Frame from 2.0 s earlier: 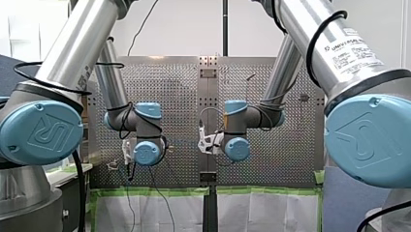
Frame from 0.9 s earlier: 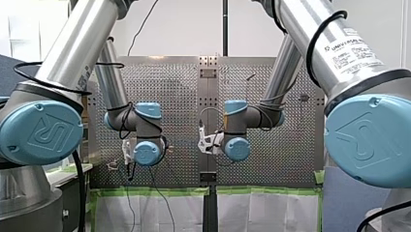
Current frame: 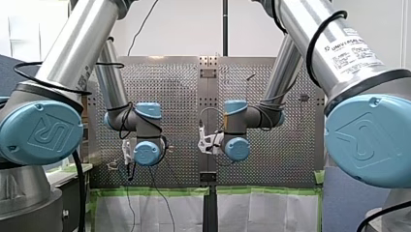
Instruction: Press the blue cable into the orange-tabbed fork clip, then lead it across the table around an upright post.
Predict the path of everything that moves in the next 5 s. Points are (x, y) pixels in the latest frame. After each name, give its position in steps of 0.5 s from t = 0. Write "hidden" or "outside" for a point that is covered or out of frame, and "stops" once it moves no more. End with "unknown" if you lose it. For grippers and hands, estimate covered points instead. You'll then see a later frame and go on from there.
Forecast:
blue cable: (161, 186) (161, 186) (161, 186) (161, 186) (161, 186) (161, 186) (159, 188) (154, 192) (155, 192) (153, 192) (151, 188)
robot's left gripper: (161, 142) (161, 142) (161, 142) (161, 142) (161, 142) (161, 142) (158, 146) (156, 154) (156, 154) (155, 154) (147, 153)
robot's right gripper: (220, 137) (220, 137) (220, 137) (220, 137) (220, 137) (220, 137) (218, 139) (214, 158) (214, 158) (214, 158) (229, 145)

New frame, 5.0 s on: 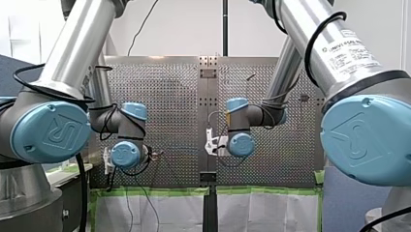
robot's left gripper: (147, 153) (147, 141) (148, 141) (141, 151) (141, 152) (144, 154) (142, 166) (147, 163) stops
robot's right gripper: (229, 145) (221, 130) (211, 141) (212, 150) (211, 159) (211, 165) (215, 161) stops

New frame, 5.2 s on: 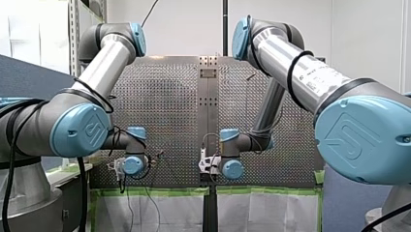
robot's left gripper: (147, 160) (147, 159) (147, 157) (147, 155) (147, 154) (143, 159) (145, 168) (145, 171) (146, 168) (148, 159) (153, 156)
robot's right gripper: (217, 160) (218, 166) (218, 164) (223, 159) (225, 157) stops

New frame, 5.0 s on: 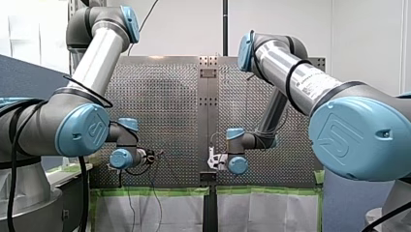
robot's left gripper: (153, 156) (152, 156) (152, 157) (153, 158) (158, 155) (164, 155) (169, 155) (172, 152) (170, 159) (171, 157) (173, 156)

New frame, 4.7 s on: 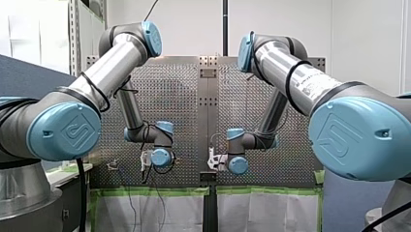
blue cable: (159, 186) (158, 185) (158, 185) (158, 185) (159, 185) (160, 179) (160, 171) (160, 162) (161, 154) (163, 146) (164, 141)
robot's left gripper: (171, 158) (174, 156) (175, 154) (175, 154) (175, 154) (177, 146) (181, 132) (182, 113) (183, 88) (183, 79) (187, 69)
robot's right gripper: (226, 158) (226, 158) (227, 158) (227, 158) (227, 158) (227, 151) (225, 135) (226, 115) (226, 91) (228, 64) (235, 55)

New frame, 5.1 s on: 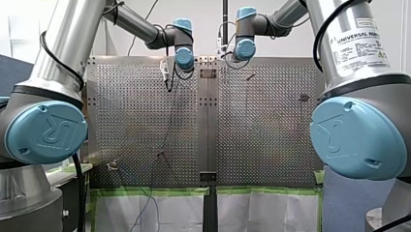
blue cable: (164, 140) (164, 137) (166, 138) (169, 138) (171, 138) (174, 139) (174, 139) (175, 140) (178, 142) stops
robot's left gripper: (189, 66) (196, 57) (207, 64) (214, 62) (222, 62) (228, 66) (229, 62) (231, 75) (233, 84) stops
robot's right gripper: (236, 55) (245, 56) (253, 55) (262, 55) (269, 55) (276, 56) (280, 63) (281, 72) (280, 79) (278, 94) (278, 105)

